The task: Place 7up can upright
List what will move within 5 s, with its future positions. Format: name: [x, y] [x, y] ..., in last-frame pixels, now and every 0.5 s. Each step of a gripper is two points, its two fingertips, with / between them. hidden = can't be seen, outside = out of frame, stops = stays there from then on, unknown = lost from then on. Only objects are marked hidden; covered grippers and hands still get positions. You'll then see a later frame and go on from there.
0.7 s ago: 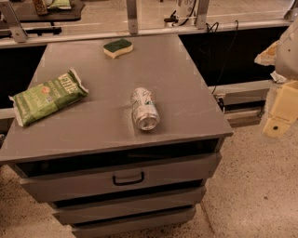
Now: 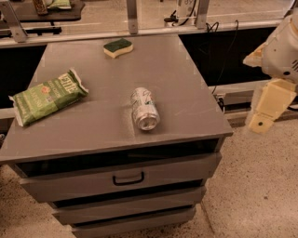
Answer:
silver 7up can: [145, 109] [145, 109] [145, 109] [145, 109] [145, 109] [145, 109] [145, 109] [146, 107] [146, 99] [146, 82] [147, 70]
robot gripper: [251, 135]/[244, 62] [216, 122]/[222, 69] [180, 108]/[200, 77] [151, 99]/[184, 83] [136, 97]/[178, 88] [128, 106]/[177, 94] [126, 114]/[170, 99] [131, 116]/[161, 101] [132, 104]/[154, 90] [131, 83]/[146, 69] [131, 69]/[142, 54]

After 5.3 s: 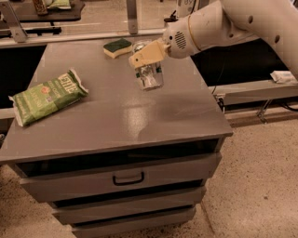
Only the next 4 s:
silver 7up can: [147, 66] [147, 69] [145, 72] [144, 74] [145, 79] [148, 84] [149, 86] stops
robot gripper: [131, 63]/[141, 48] [130, 67]/[141, 50] [129, 71]/[140, 53] [130, 76]/[140, 55] [133, 83]/[142, 58] [138, 87]/[145, 62] [139, 88]/[147, 65] [146, 94]/[154, 63] [164, 106]/[172, 52]

